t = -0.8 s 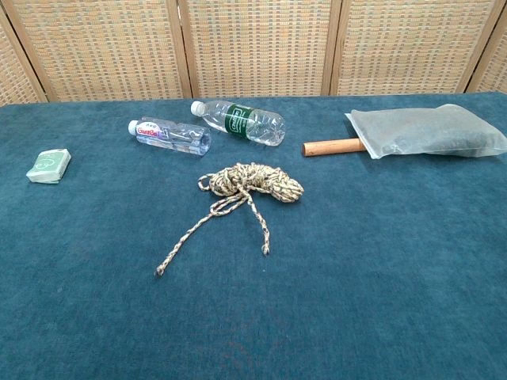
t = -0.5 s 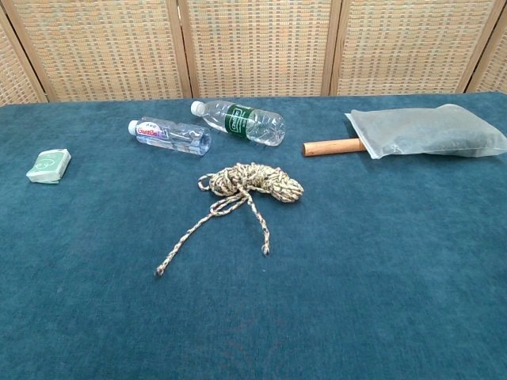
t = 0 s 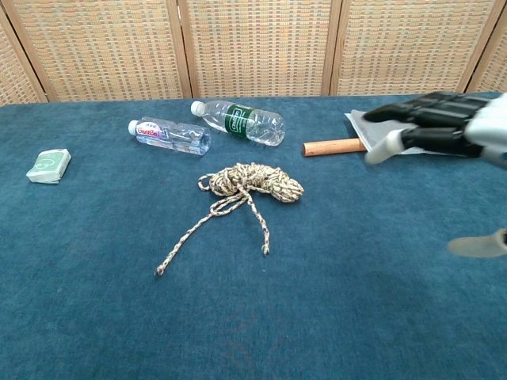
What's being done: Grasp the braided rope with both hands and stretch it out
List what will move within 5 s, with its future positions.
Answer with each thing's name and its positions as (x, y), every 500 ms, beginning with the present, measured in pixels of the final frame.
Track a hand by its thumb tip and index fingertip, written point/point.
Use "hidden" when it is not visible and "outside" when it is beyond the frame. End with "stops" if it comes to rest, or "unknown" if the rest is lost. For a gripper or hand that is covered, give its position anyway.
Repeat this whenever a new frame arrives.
left robot hand: outside outside outside outside outside outside outside outside (24, 230)/(86, 154) (95, 237)/(145, 201) (137, 254)/(177, 240)
right robot hand: (449, 246)/(368, 159) (282, 251)/(231, 225) (278, 245)/(254, 232) (278, 248)/(261, 238) (275, 248)/(264, 240) (267, 245)/(262, 241) (261, 243)/(257, 240) (268, 231)/(264, 227) (291, 218)/(286, 215) (313, 211)/(309, 207) (322, 208)/(318, 204)

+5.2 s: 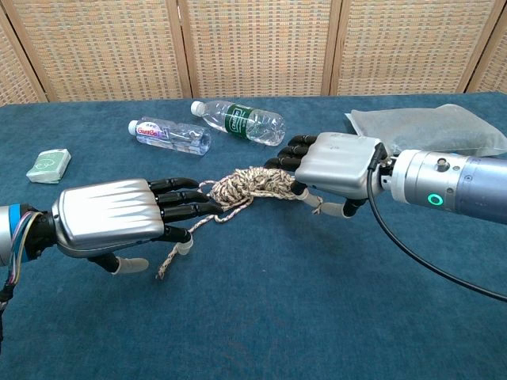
beige braided rope bundle: (246, 193) (246, 193) (246, 193) (246, 193) (246, 193) (246, 192) (245, 181) (239, 174) (236, 178) (236, 187) (236, 188)
left robot hand: (147, 264)/(183, 253) (155, 268)/(177, 260) (163, 268)/(183, 261) (166, 270)/(179, 265) (170, 268)/(177, 264) (174, 266)/(179, 264) (120, 198)/(125, 194) (56, 154)/(61, 149) (27, 148)/(33, 143) (14, 169)/(51, 101) outside
right robot hand: (322, 208)/(318, 204) (320, 207)/(316, 203) (321, 207)/(317, 203) (320, 210)/(316, 206) (320, 211)/(316, 207) (321, 211)/(317, 207) (335, 187)/(331, 183) (382, 171)/(378, 167) (420, 172)/(415, 168) (438, 180)/(389, 128) outside

